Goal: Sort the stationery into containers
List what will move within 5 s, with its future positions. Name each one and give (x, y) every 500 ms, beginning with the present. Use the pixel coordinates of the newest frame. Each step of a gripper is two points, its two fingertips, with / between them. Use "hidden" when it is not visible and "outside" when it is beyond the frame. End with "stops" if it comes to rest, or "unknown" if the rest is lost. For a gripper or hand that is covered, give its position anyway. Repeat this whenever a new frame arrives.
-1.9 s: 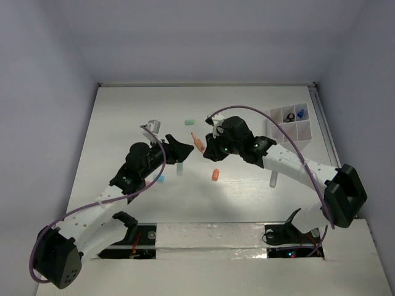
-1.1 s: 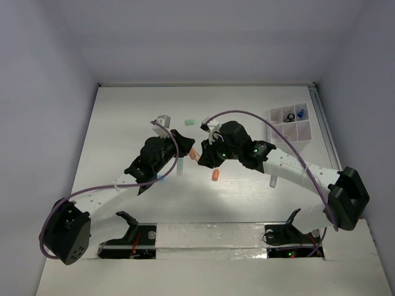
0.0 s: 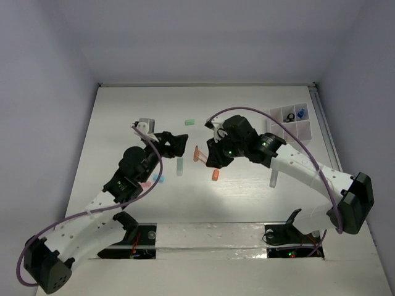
orange pen with swivel cap: (199, 156) (200, 138) (198, 141) (195, 144) (194, 145) (194, 146) (195, 148) (196, 149) (196, 148) (195, 147) (202, 158)
robot's left gripper: (171, 133)/(187, 135) (176, 155)/(187, 159) (180, 148)/(192, 154) (181, 141)/(195, 148) (186, 142)/(190, 144) (188, 147)/(191, 149) (188, 146)/(192, 148) (190, 146)/(196, 150) (192, 147)/(194, 148) (193, 150)/(196, 151) (200, 157)/(202, 159)
robot's right gripper: (206, 164)/(209, 162) (206, 148)/(208, 146) (203, 149)/(205, 148) (201, 152)/(203, 150) (201, 154)/(202, 152) (200, 153)/(202, 152) (202, 157)/(204, 155) (202, 156)/(204, 155) (203, 155)/(205, 153) (206, 143)/(209, 141) (207, 120)/(207, 120)

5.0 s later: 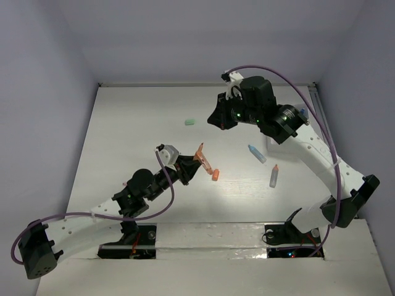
orange pen with swivel cap: (202, 158) (201, 149) (202, 144) (202, 141) (200, 139) (198, 143) (197, 145) (197, 146) (196, 143) (196, 139) (196, 139)
robot's left gripper: (200, 157)/(202, 159) (200, 148)/(202, 149) (202, 144)/(204, 145) (202, 143)/(205, 144) (200, 142)/(203, 143) (199, 155)/(201, 156) (198, 155)/(200, 157) (198, 156)/(200, 158) (198, 151)/(200, 152) (199, 143)/(201, 145) (199, 145)/(202, 146)
robot's right gripper: (207, 120)/(207, 120) (211, 149)/(223, 142) (206, 156)/(213, 150) (206, 156)/(207, 155) (208, 145)/(211, 143) (200, 135)/(203, 133) (197, 136)/(200, 134) (197, 139)/(200, 137) (201, 150)/(201, 150) (204, 148)/(214, 142) (194, 125)/(208, 117)

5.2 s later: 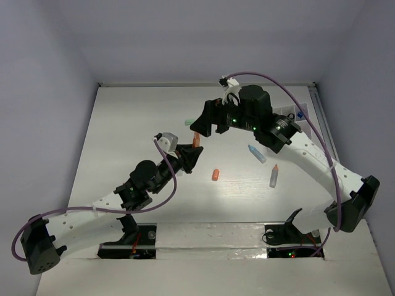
orange pen with swivel cap: (196, 139) (198, 140) (197, 139) (195, 137) (198, 137) (207, 136) (229, 124) (286, 119) (302, 126) hidden hidden
robot's left gripper: (200, 145)/(202, 146) (201, 145)/(203, 146) (200, 144)/(203, 145) (198, 141)/(200, 143) (197, 140)/(200, 141) (209, 139)/(211, 141) (206, 134)/(216, 140) (186, 151)/(204, 165) (175, 153)/(193, 163) stops
robot's right gripper: (190, 126)/(203, 120) (188, 129)/(198, 124) (189, 131)/(192, 130) (188, 130)/(191, 129) (190, 130)/(193, 129) (201, 126)/(204, 125) (226, 111)/(229, 111) (291, 104)/(295, 107) (313, 112)/(317, 114) (314, 114)/(319, 116) (313, 115)/(317, 117)

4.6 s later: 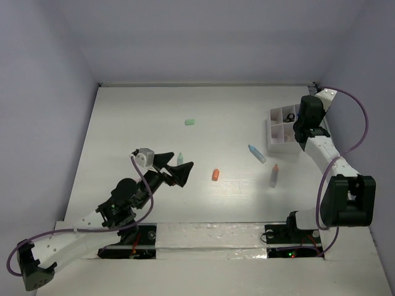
pink pen with swivel cap: (138, 184) hidden hidden hidden (138, 184) (138, 184) (138, 184) (138, 184) (135, 178) (140, 154) (182, 146)
robot's left gripper: (174, 153)/(193, 162) (174, 153)/(194, 162) (174, 153)/(194, 161) (173, 153)/(193, 161) (149, 141)/(168, 141) (109, 136)/(129, 129) (108, 140)/(132, 133) (106, 140)/(130, 133) (104, 140)/(129, 132) (109, 131)/(133, 124) (164, 134)/(173, 132)
robot's right gripper: (313, 115)/(318, 117) (312, 115)/(317, 117) (310, 115)/(318, 118) (284, 111)/(294, 114) (205, 139)/(205, 139) (147, 182)/(152, 170) (139, 191)/(143, 175) (143, 192)/(146, 179) (139, 186)/(140, 183) (146, 158)/(149, 155) (186, 154)/(190, 152)

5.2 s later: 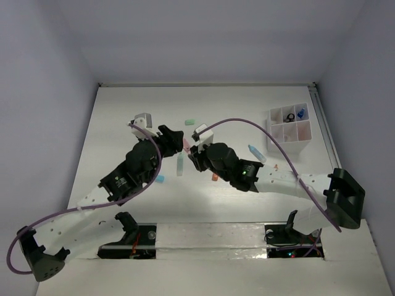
pink pen with swivel cap: (186, 146) (188, 145) (190, 144) (190, 143) (189, 143) (188, 148) (189, 151) (191, 151) (192, 150) (188, 154) (190, 153)
robot's left gripper: (169, 134)/(181, 132) (178, 132)/(187, 130) (181, 132)/(187, 131) (181, 134)/(187, 133) (185, 131)/(186, 131) (182, 134)/(183, 134) (178, 132)/(185, 132) (171, 137)/(179, 137) (179, 139)/(190, 139) (185, 136)/(195, 137) (182, 134)/(192, 135)
robot's right gripper: (189, 153)/(192, 151) (190, 153)/(193, 150) (191, 152)/(195, 149) (192, 150)/(196, 148) (190, 152)/(194, 150) (189, 158)/(193, 156) (194, 158)/(197, 156) (200, 159)/(203, 156) (198, 159)/(201, 157) (194, 161)/(197, 159) (196, 164)/(199, 162)

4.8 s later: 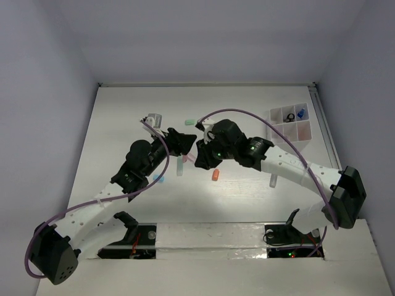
pink pen with swivel cap: (188, 156) (192, 150) (195, 145) (194, 145) (194, 146) (195, 145) (196, 145) stops
robot's left gripper: (185, 134)/(195, 135) (173, 142)/(182, 143) (180, 152)/(190, 156) (188, 148)/(196, 152) (190, 148)/(193, 149) (192, 149)/(194, 150) (197, 151)/(199, 153) stops
robot's right gripper: (194, 165)/(197, 162) (205, 154)/(208, 152) (204, 150)/(206, 149) (201, 154)/(204, 153) (201, 154)/(204, 152) (203, 147)/(206, 146) (202, 131)/(205, 129) (196, 128)/(199, 127) (195, 129)/(198, 127) (193, 137)/(196, 136) (193, 141)/(196, 140)

